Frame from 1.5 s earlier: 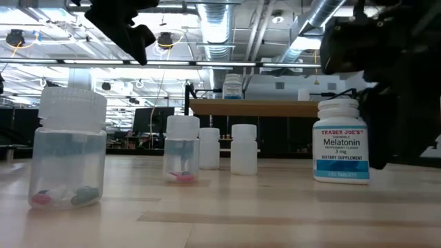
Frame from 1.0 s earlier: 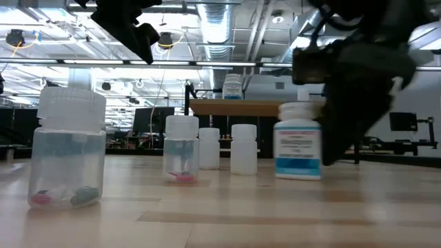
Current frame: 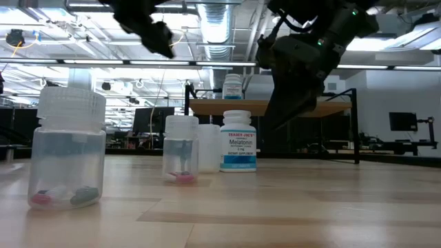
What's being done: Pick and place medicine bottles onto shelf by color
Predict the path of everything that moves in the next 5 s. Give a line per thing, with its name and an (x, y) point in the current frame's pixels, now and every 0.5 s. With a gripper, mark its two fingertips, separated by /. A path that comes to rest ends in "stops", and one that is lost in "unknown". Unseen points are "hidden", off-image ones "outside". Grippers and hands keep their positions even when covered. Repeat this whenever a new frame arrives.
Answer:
white melatonin bottle with blue label: (238, 142) (238, 142) (238, 142) (238, 142) (238, 142) (238, 142) (247, 110) (245, 50) (233, 64) (235, 77) (232, 79)
robot's left gripper: (173, 57)/(163, 47) (210, 90)/(202, 83) (226, 99)/(225, 91) (234, 114)/(237, 110) (238, 133)/(242, 132) (239, 131)/(243, 131) (251, 97)/(252, 96) (249, 44)/(247, 42) (236, 61)/(234, 59) (238, 73)/(237, 71) (236, 74)/(235, 74)
robot's right gripper: (269, 128)/(272, 132) (320, 71)/(321, 77) (346, 45)/(345, 53) (350, 50)/(349, 58) (350, 49)/(349, 58) (350, 49)/(349, 58) (349, 49)/(349, 58) (355, 64)/(353, 71) (352, 62)/(351, 69) stops

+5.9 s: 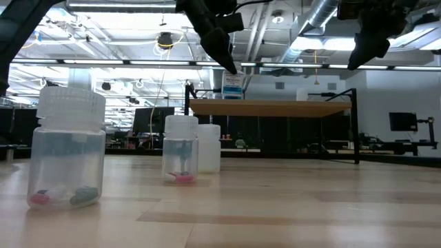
robot's left gripper: (237, 74)/(235, 74) (238, 73)/(236, 73) (238, 73)/(237, 73) (239, 72)/(238, 71) (241, 70)/(240, 70) (259, 56)/(260, 56) (244, 58)/(239, 61) (205, 42)/(199, 40) (179, 40)/(174, 37) stops
robot's right gripper: (351, 61)/(350, 68) (351, 61)/(350, 68) (351, 61)/(350, 68) (351, 61)/(350, 68) (352, 61)/(350, 68) (352, 61)/(351, 69) (331, 48)/(331, 57) (289, 65)/(293, 69) (255, 86)/(261, 86) (244, 86)/(251, 85) (273, 71)/(278, 70)

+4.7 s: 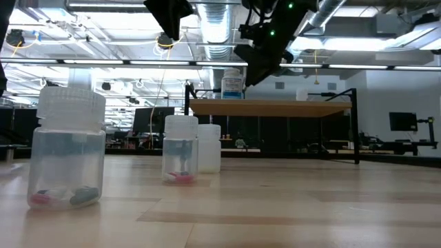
robot's left gripper: (176, 41)/(172, 39) (176, 41)/(172, 39) (174, 36)/(171, 32) (138, 28)/(131, 20) (134, 69)/(125, 61) (182, 114)/(179, 113) (200, 157)/(198, 159) (233, 130)/(232, 132) (200, 130)/(198, 131) (182, 122)/(179, 123) (183, 122)/(180, 123)
robot's right gripper: (248, 85)/(254, 84) (301, 63)/(306, 63) (379, 24)/(375, 31) outside outside outside outside outside outside (371, 48)/(372, 48) (386, 113)/(385, 118)

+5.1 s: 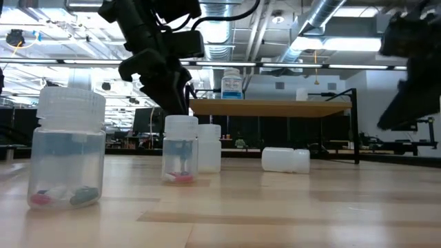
small white plastic bottle: (285, 161) (285, 161) (285, 161) (285, 161) (285, 161) (286, 161) (283, 164) (284, 167) (288, 168) (273, 168) (276, 170)
robot's left gripper: (186, 121)/(183, 122) (187, 120)/(183, 121) (186, 121)/(183, 122) (186, 121)/(183, 122) (187, 120)/(183, 122) (186, 121)/(183, 122) (186, 121)/(183, 122) (186, 121)/(183, 122) (189, 115)/(186, 116) (205, 79)/(198, 75) (237, 33)/(222, 13)
robot's right gripper: (375, 120)/(374, 126) (328, 134)/(327, 135) (312, 126)/(310, 132) (307, 151)/(307, 154) (295, 164)/(297, 163) (301, 165)/(301, 164) (305, 167)/(304, 167) (306, 168)/(305, 168) (312, 119)/(305, 132) (350, 65)/(331, 87) (359, 81)/(340, 99)

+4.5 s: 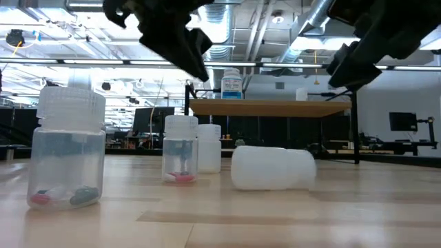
small white plastic bottle: (273, 168) (276, 170) (286, 171) (290, 170) (306, 170) (317, 171) (315, 169) (335, 169) (336, 172) (329, 173) (336, 171)
clear bottle with colored pills: (181, 149) (181, 149) (181, 149) (181, 149) (181, 149) (181, 149) (181, 149) (198, 128) (251, 48) (254, 41) (260, 43)
robot's left gripper: (205, 79)/(198, 75) (237, 33)/(222, 13) (211, 37)/(193, 15) (188, 106)/(170, 101) (188, 127)/(172, 129) (192, 135)/(178, 137) (192, 135)/(181, 137) (195, 128)/(189, 129) (266, 27)/(265, 21) (259, 33)/(260, 31) (256, 30)/(259, 28)
robot's right gripper: (350, 65)/(331, 87) (359, 81)/(340, 99) (365, 75)/(348, 93) (371, 69)/(356, 89) (370, 68)/(356, 87) (370, 69)/(356, 86) (369, 69)/(356, 85) (368, 66)/(357, 85) (365, 68)/(356, 86) (366, 73)/(355, 89) (342, 85)/(337, 99)

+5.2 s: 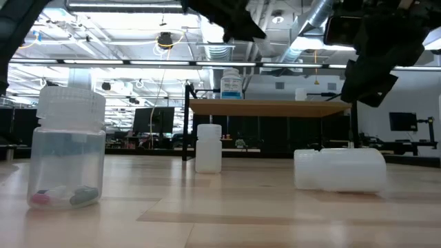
small white plastic bottle: (340, 170) (337, 171) (333, 171) (329, 172) stops
clear bottle with colored pills: (263, 44) (263, 57) (264, 70) (265, 83) (264, 84) (261, 87) stops
robot's left gripper: (262, 40)/(264, 38) (265, 69)/(268, 68) (267, 79)/(269, 78) (265, 78)/(268, 78) (264, 79)/(267, 78) (260, 82)/(264, 81) (272, 65)/(277, 65) (238, 46)/(240, 48) (209, 70)/(210, 72) (216, 81)/(217, 83) (213, 71)/(214, 72)
robot's right gripper: (348, 87)/(343, 101) (376, 80)/(368, 97) (385, 78)/(375, 96) (384, 78)/(375, 96) (394, 75)/(383, 94) (399, 74)/(387, 94) (399, 74)/(386, 94) (399, 75)/(387, 94) (399, 75)/(387, 94) (400, 77)/(387, 96) (395, 81)/(384, 99)

